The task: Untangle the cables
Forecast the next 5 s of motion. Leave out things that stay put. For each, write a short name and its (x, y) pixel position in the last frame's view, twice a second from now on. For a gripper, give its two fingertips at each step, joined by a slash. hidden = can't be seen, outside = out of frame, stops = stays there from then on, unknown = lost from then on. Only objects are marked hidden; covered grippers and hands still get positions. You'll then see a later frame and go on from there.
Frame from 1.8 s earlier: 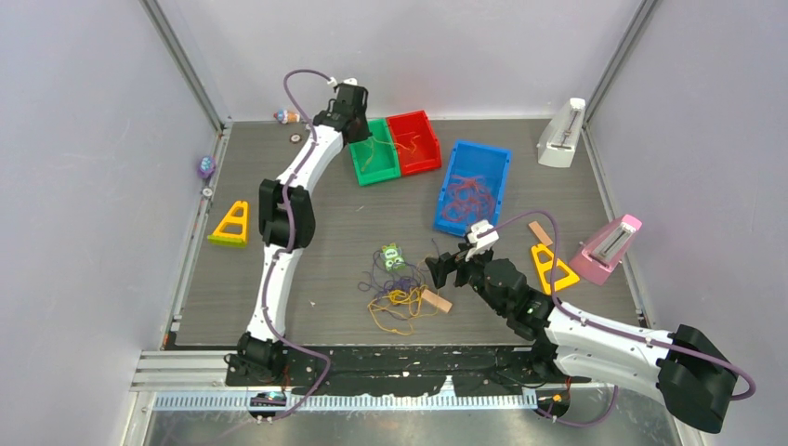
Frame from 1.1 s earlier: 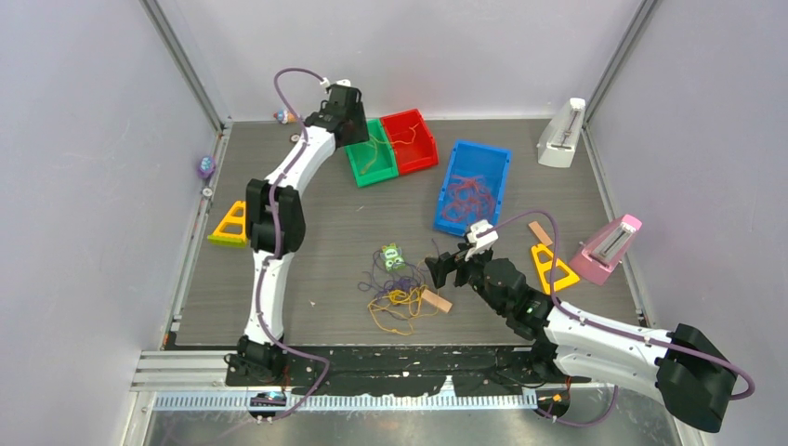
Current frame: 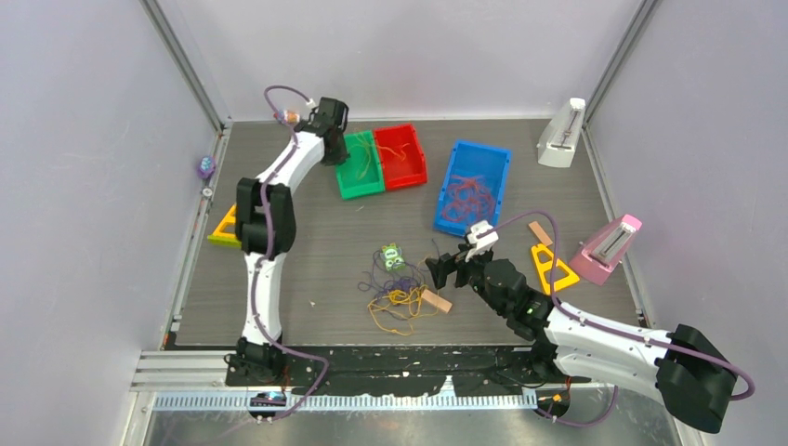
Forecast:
green bin: (361, 165) (342, 203) (337, 214) (337, 214) (336, 214) (335, 214) (335, 214) (345, 213) stops
red bin: (400, 156) (383, 191) (378, 198) (378, 198) (378, 198) (378, 198) (378, 198) (383, 191) stops
yellow cable: (380, 154) (355, 189) (346, 202) (345, 203) (340, 204) (329, 204) (312, 201) (319, 202) (324, 202) (329, 203) (335, 202)
robot's left gripper: (339, 162)/(340, 162) (315, 213)/(316, 212) (304, 213)/(320, 206) (296, 216)/(314, 209) (303, 239)/(317, 233) (303, 239)/(315, 234) (298, 243)/(310, 238) (295, 245)/(307, 239) (291, 241)/(307, 232) (289, 210)/(306, 195) (308, 203)/(309, 201)
robot's right gripper: (427, 260)/(458, 245) (409, 238)/(440, 224) (375, 204)/(392, 190) (376, 198)/(387, 181) (369, 196)/(370, 195) (361, 190)/(361, 189) (333, 196)/(334, 195) (346, 213)/(347, 212) (341, 215)/(355, 205) (342, 212)/(365, 197) (356, 213)/(375, 201)

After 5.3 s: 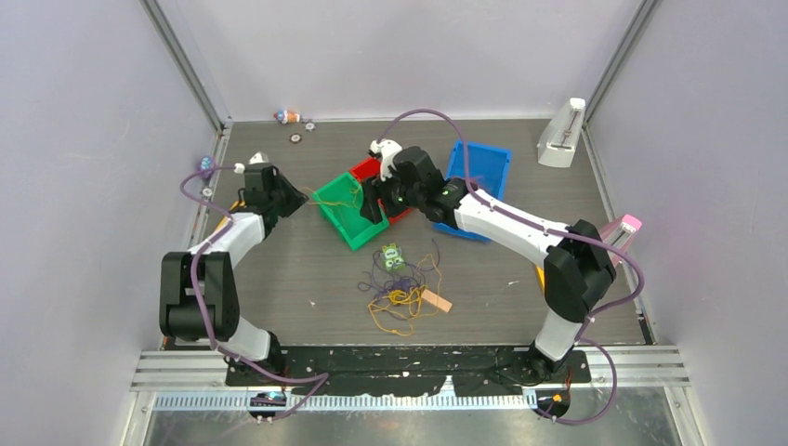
yellow cable: (336, 201) (341, 203) (351, 209) stops
yellow cable: (399, 307) (399, 307) (399, 307) (399, 307) (399, 307) (399, 307) (399, 307) (403, 309) (404, 309) (406, 307) (396, 284)
yellow cable: (404, 301) (404, 301) (404, 301) (404, 301) (404, 301) (404, 301) (404, 301) (407, 303) (408, 303) (410, 301) (407, 285)
purple cable: (388, 281) (388, 281) (388, 281) (388, 281) (388, 281) (388, 281) (388, 281) (394, 283) (393, 287) (389, 288) (372, 277)
robot's left gripper: (304, 197)/(305, 197) (313, 195)/(314, 194) (331, 199)/(332, 199) (318, 193)/(335, 192) (301, 215)/(337, 211) (338, 264)/(368, 272) (360, 272)/(385, 285) (371, 270)/(393, 283) (386, 263)/(407, 274) (399, 280)/(400, 280) (355, 258)/(356, 259)
robot's right gripper: (362, 213)/(381, 202) (357, 215)/(374, 209) (386, 211)/(405, 208) (414, 205)/(438, 204) (428, 236)/(461, 230) (428, 279)/(455, 269) (414, 294)/(433, 282) (428, 277)/(430, 277) (434, 278)/(435, 277) (445, 267)/(446, 267) (475, 259)/(476, 259)

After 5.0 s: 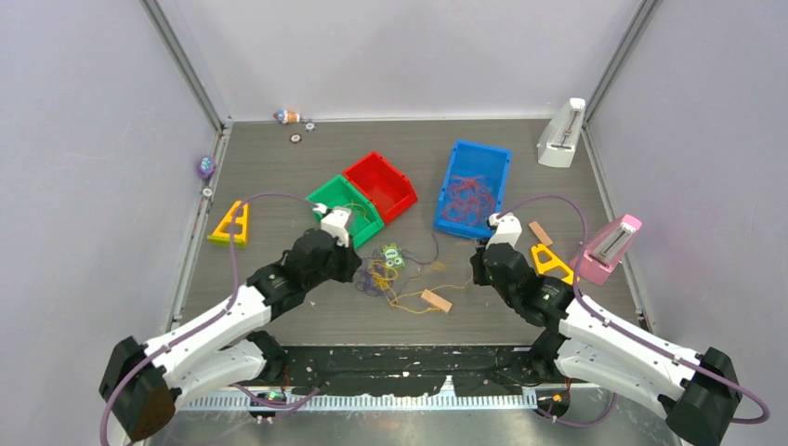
yellow cable: (396, 285) (374, 266) (362, 280) (361, 291) (363, 294) (368, 295) (375, 296) (378, 293) (355, 277) (330, 274) (334, 274)
yellow cable: (408, 286) (393, 267) (378, 280) (372, 288) (371, 289) (373, 290) (379, 291) (380, 288) (356, 271) (341, 267) (350, 267)
purple cable: (373, 277) (352, 276) (344, 281) (345, 284) (346, 285) (349, 282) (352, 280) (355, 278) (335, 268) (313, 263) (320, 266)
purple cable: (393, 270) (382, 271) (377, 275) (374, 278) (371, 278) (370, 277) (370, 277) (371, 277) (359, 274) (348, 273) (350, 274)
robot's left gripper: (359, 259)/(360, 259) (306, 257)/(307, 256) (286, 263)/(287, 263) (326, 258)/(327, 258) (330, 253)/(331, 253) (341, 256)/(342, 256) (351, 255)/(352, 255) (349, 246)/(350, 247) (313, 228)/(313, 228) (259, 222)/(260, 222) (289, 221)/(290, 221)
robot's right gripper: (473, 259)/(474, 259) (503, 258)/(504, 258) (515, 262)/(516, 262) (435, 289)/(464, 275) (388, 292)/(411, 272) (358, 291)/(373, 266) (354, 283)/(367, 259) (355, 284)/(369, 260) (375, 282)/(380, 275) (433, 256)/(434, 256) (457, 251)/(476, 248)

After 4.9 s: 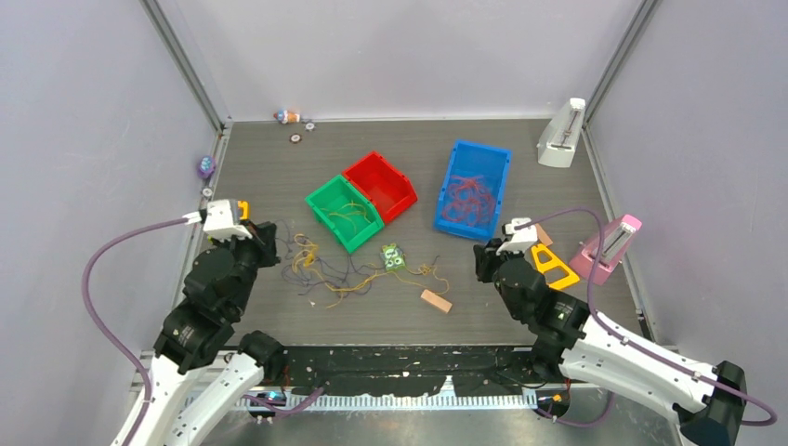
yellow cable: (329, 274) (357, 275) (369, 283) (391, 275) (415, 269) (410, 272) (403, 277) (397, 281) (422, 262) (356, 286) (315, 297)
yellow cable: (347, 267) (363, 267) (372, 271) (432, 264) (465, 286) (465, 291) (463, 295) (462, 299) (466, 289) (494, 283) (506, 285)
purple cable: (314, 265) (347, 270) (352, 277) (323, 253) (334, 256) (329, 254) (322, 252) (316, 250) (336, 248) (273, 282) (258, 277)
purple cable: (348, 274) (359, 275) (361, 281) (369, 269) (404, 265) (405, 266) (404, 268) (404, 270) (420, 262) (450, 273) (461, 278)
robot's left gripper: (274, 223)/(275, 222) (343, 228)/(343, 228) (347, 226)/(348, 226) (262, 211)/(263, 211) (223, 218)/(224, 217) (248, 212)/(249, 211) (262, 208)/(263, 208) (255, 207)/(257, 207) (202, 201)/(203, 201) (192, 207)/(193, 207) (221, 204)/(223, 203)
robot's right gripper: (473, 248)/(478, 247) (391, 281)/(411, 257) (363, 262)/(364, 260) (427, 249)/(428, 248) (524, 246)/(525, 247) (487, 246)/(525, 250) (405, 281)/(431, 257) (387, 290)/(401, 271) (435, 264)/(436, 263) (498, 244)/(500, 244) (431, 266)/(460, 252)

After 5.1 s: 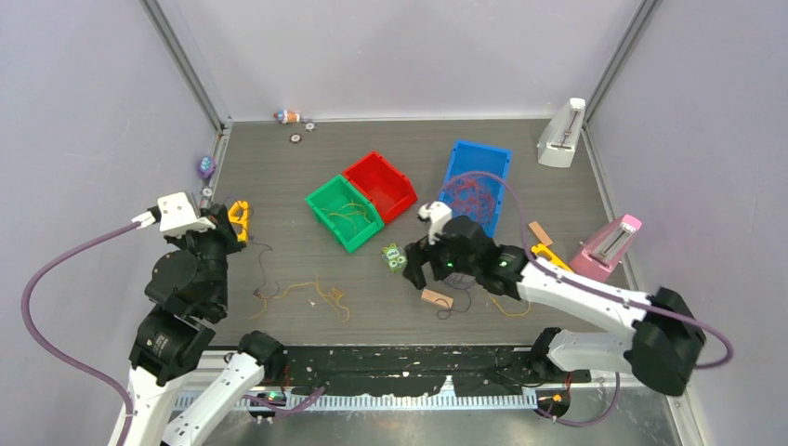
yellow cable: (310, 297) (310, 297) (314, 296) (366, 269) (454, 226) (498, 241) (532, 254) (507, 243) (490, 228) (488, 209) (487, 190)
purple cable: (262, 269) (262, 269) (266, 269) (285, 252) (317, 228) (337, 244) (349, 262) (360, 273) (365, 290) (366, 293) (376, 293)
robot's left gripper: (222, 203)/(223, 203) (224, 205)/(226, 204) (221, 206)/(223, 206) (200, 211)/(201, 210) (191, 214)/(192, 213) (185, 226)/(186, 225) (195, 230)/(196, 229) (274, 234)/(292, 231) (341, 253)/(368, 265) (386, 254)/(402, 279) (400, 256)/(414, 282)
robot's right gripper: (404, 274)/(431, 255) (324, 298)/(348, 274) (326, 308)/(344, 287) (413, 275)/(414, 274) (537, 224)/(538, 225) (603, 229)/(605, 230) (691, 247)/(692, 249) (543, 201)/(544, 201) (524, 170)/(526, 170) (521, 149)/(522, 149) (520, 121)/(521, 121)

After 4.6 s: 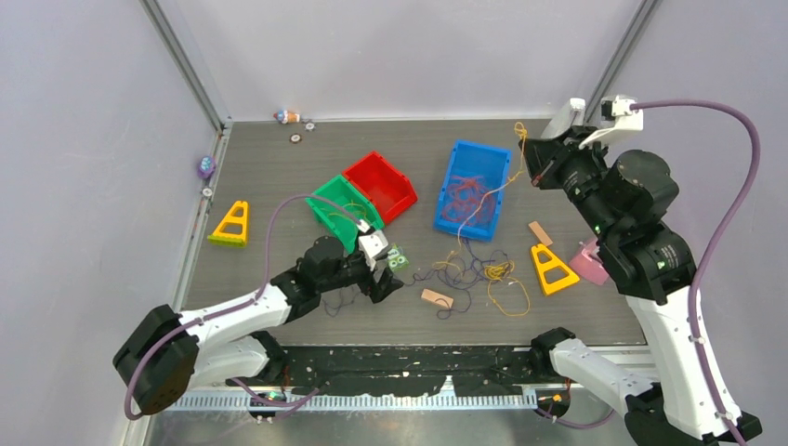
yellow cable: (488, 203) (486, 185) (494, 176) (499, 166) (502, 191) (469, 244) (437, 267) (431, 267) (443, 254) (469, 225) (454, 191)
purple cable: (367, 293) (379, 293) (392, 290) (404, 285) (401, 281) (372, 287) (350, 286) (340, 281) (323, 277) (298, 275) (300, 276)
robot's left gripper: (388, 256)/(403, 282) (409, 263)/(422, 289) (430, 263)/(444, 286) (451, 266)/(458, 277) (445, 261)/(445, 261) (393, 247)/(394, 248) (363, 247)/(364, 248) (352, 242)/(353, 242) (326, 228)/(327, 229) (285, 230)/(286, 230) (295, 231)/(296, 231)
robot's right gripper: (523, 140)/(525, 140) (519, 115)/(520, 115) (522, 102)/(523, 102) (528, 92)/(529, 92) (571, 115)/(573, 115) (486, 221)/(524, 222) (423, 267)/(442, 240) (396, 281)/(411, 254) (406, 253)/(407, 253) (477, 224)/(478, 224) (449, 162)/(450, 161)

